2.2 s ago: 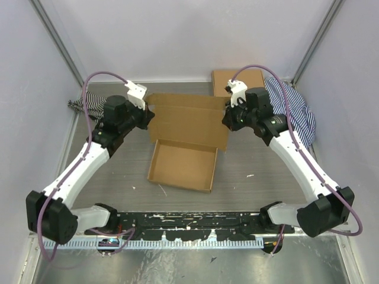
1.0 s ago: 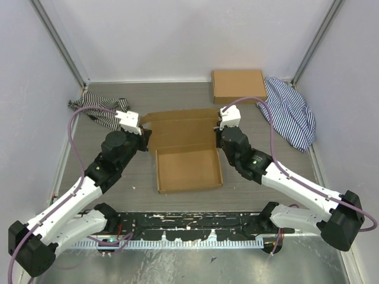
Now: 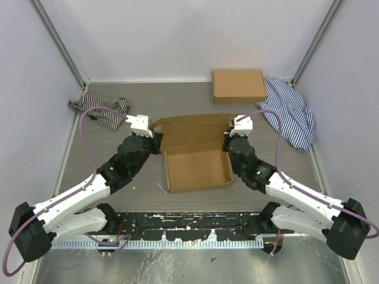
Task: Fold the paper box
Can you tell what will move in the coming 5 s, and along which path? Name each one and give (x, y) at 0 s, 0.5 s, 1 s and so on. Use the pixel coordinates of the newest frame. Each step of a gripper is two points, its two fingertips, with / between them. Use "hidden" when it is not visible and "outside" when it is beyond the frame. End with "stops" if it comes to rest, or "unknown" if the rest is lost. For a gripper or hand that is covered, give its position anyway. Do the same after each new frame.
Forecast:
brown cardboard box: (196, 152) (197, 154) (200, 158) (200, 160) (195, 156) (194, 154) (193, 160) (193, 163) stops
robot's left gripper: (162, 134)/(162, 134) (164, 134)/(164, 134) (169, 143)/(169, 143) (170, 150)/(170, 150) (166, 130)/(166, 130) (163, 135)/(163, 135) (160, 147)/(163, 147) (145, 165)/(151, 166) (143, 165)/(149, 166) (166, 165)/(171, 166) (167, 169)/(172, 171)
robot's right gripper: (226, 131)/(227, 131) (226, 134)/(227, 134) (230, 137)/(230, 137) (232, 142)/(233, 142) (230, 138)/(230, 138) (226, 139)/(226, 139) (224, 145)/(226, 145) (226, 163)/(240, 161) (231, 158)/(232, 158) (213, 165)/(213, 165) (211, 167)/(211, 167)

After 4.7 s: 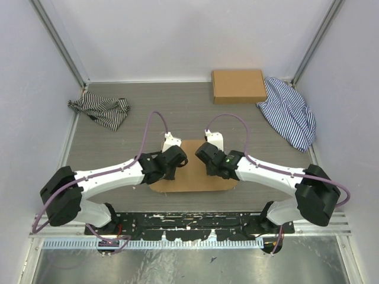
brown cardboard box: (192, 166) (192, 166) (192, 166) (193, 164) (189, 153) (186, 147) (185, 145) stops
robot's left gripper: (167, 171)/(172, 172) (159, 163)/(167, 164) (148, 168)/(159, 168) (158, 166)/(169, 166) (159, 155)/(170, 155) (153, 146)/(165, 145) (144, 158)/(157, 156) (145, 167)/(157, 165) (147, 167)/(159, 166) (147, 169)/(160, 167) (148, 170)/(161, 169)
robot's right gripper: (212, 168)/(212, 168) (210, 165)/(211, 165) (222, 154)/(242, 158) (212, 159)/(229, 161) (203, 149)/(217, 150) (198, 140)/(216, 141) (210, 146)/(229, 146) (208, 163)/(227, 161) (207, 162)/(226, 160) (207, 160)/(226, 158) (205, 163)/(224, 160)

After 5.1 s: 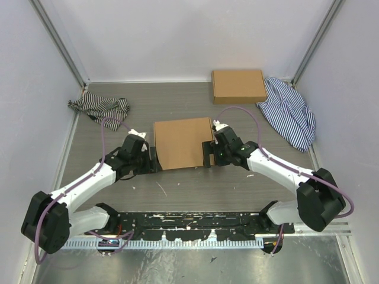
robot's left gripper: (149, 170)/(161, 169) (150, 171)/(163, 170) (151, 164)/(164, 163) (152, 165)/(165, 164) (156, 168)/(168, 167) (158, 169)/(170, 168) (155, 167)/(167, 167) (150, 167)/(164, 167) (153, 162)/(167, 162) (157, 167)/(170, 167) (157, 171)/(169, 171)
robot's right gripper: (204, 164)/(223, 160) (204, 165)/(223, 161) (206, 156)/(226, 152) (203, 159)/(222, 154) (201, 161)/(219, 156) (200, 163)/(217, 158) (201, 164)/(218, 160) (203, 163)/(221, 159) (202, 164)/(220, 160) (200, 168)/(218, 163) (202, 170)/(217, 166)

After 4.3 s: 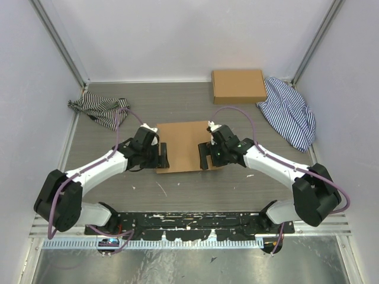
robot's left gripper: (155, 166)/(168, 166) (158, 169)/(170, 169) (155, 171)/(167, 171) (154, 172)/(165, 171) (153, 172)/(164, 171) (153, 174)/(164, 172) (152, 173)/(162, 172) (150, 172)/(162, 171) (153, 175)/(163, 173) stops

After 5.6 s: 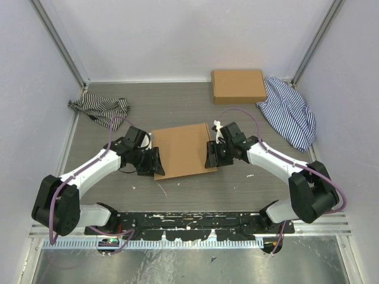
brown cardboard box: (183, 151) (183, 151) (183, 151) (184, 149) (184, 149) (184, 149) (184, 149) (183, 158) (179, 167) (176, 171) (174, 172)
robot's left gripper: (155, 175)/(164, 173) (154, 176)/(162, 174) (154, 176)/(161, 175) (149, 172)/(156, 171) (150, 167)/(156, 166) (164, 169)/(164, 169) (163, 173)/(164, 173) (159, 174)/(159, 174) (157, 182)/(157, 182) (167, 180)/(167, 180) (185, 204)/(185, 204)
robot's right gripper: (206, 167)/(216, 165) (206, 168)/(215, 167) (206, 169)/(215, 168) (207, 169)/(217, 167) (208, 150)/(220, 149) (183, 113)/(183, 113) (177, 124)/(177, 123) (177, 135)/(178, 135) (171, 144)/(172, 144) (181, 141)/(182, 141) (200, 157)/(200, 157)

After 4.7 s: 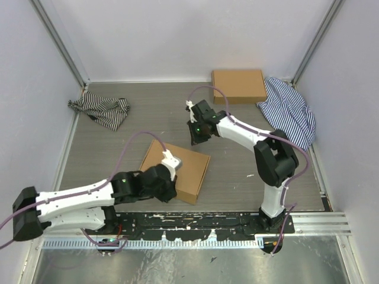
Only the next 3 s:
brown cardboard box: (175, 171) (174, 172) (172, 173) (174, 168) (175, 163) stops
robot's left gripper: (175, 193)/(176, 194) (188, 203)/(189, 203) (199, 196)/(199, 196) (198, 190)/(198, 191) (202, 181)/(202, 182) (191, 168)/(203, 174) (126, 147)/(147, 146)
robot's right gripper: (192, 144)/(193, 144) (199, 157)/(200, 157) (191, 150)/(192, 150) (196, 145)/(197, 144) (198, 137)/(203, 136) (208, 122)/(216, 121) (222, 140)/(232, 140)

